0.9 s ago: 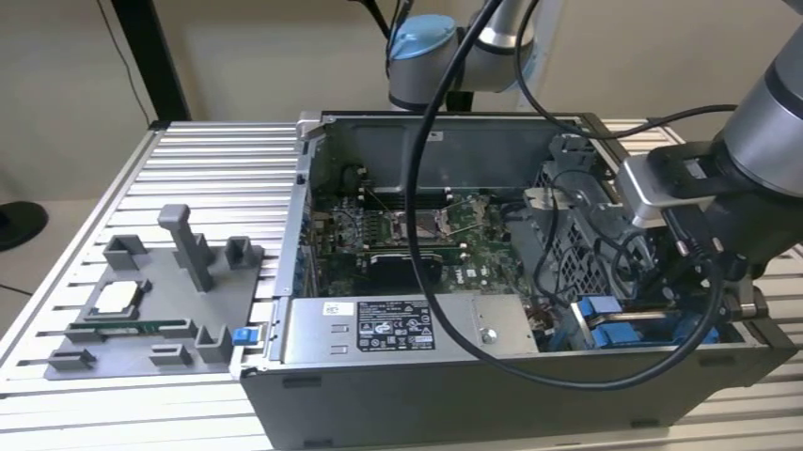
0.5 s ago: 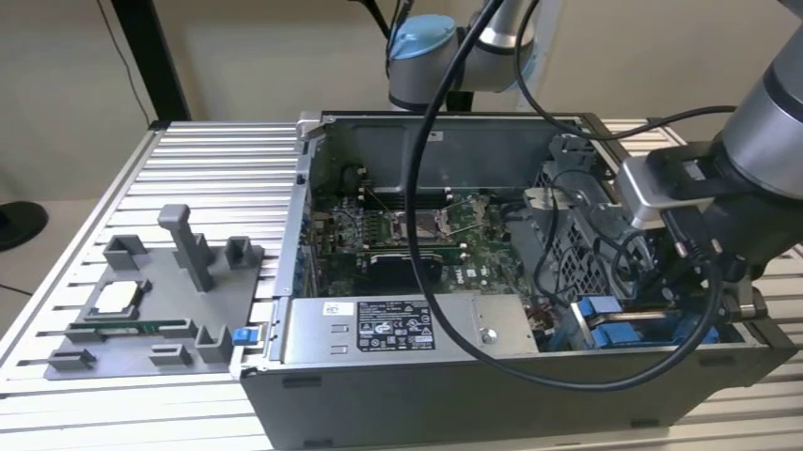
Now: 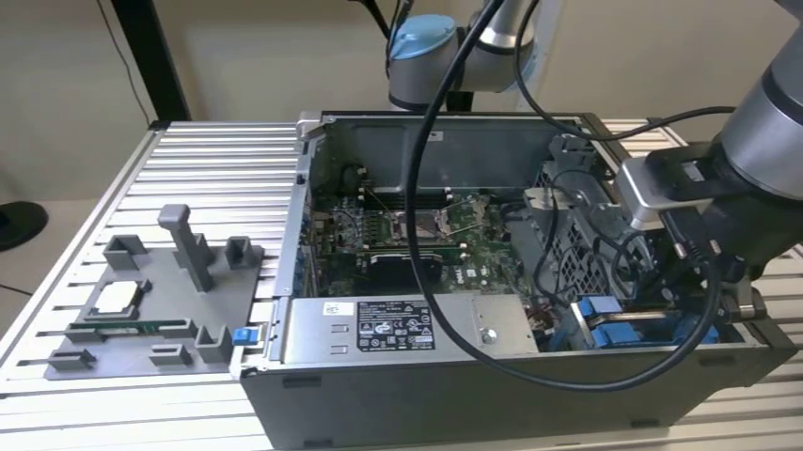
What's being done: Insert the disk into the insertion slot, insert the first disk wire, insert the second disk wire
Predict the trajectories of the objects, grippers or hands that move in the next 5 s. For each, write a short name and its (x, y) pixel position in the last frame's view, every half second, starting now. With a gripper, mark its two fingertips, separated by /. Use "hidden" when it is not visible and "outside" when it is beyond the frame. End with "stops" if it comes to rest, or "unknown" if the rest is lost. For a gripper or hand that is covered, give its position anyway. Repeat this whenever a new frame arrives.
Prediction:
gripper: (655, 291)/(655, 291) (654, 291)/(654, 291) (654, 292)/(654, 292) (654, 291)/(654, 291) (654, 294)/(654, 294) (643, 246)/(683, 329) (653, 230)/(696, 314) (662, 217)/(708, 302) (663, 214)/(709, 300) (657, 215)/(703, 301) (661, 205)/(708, 292)

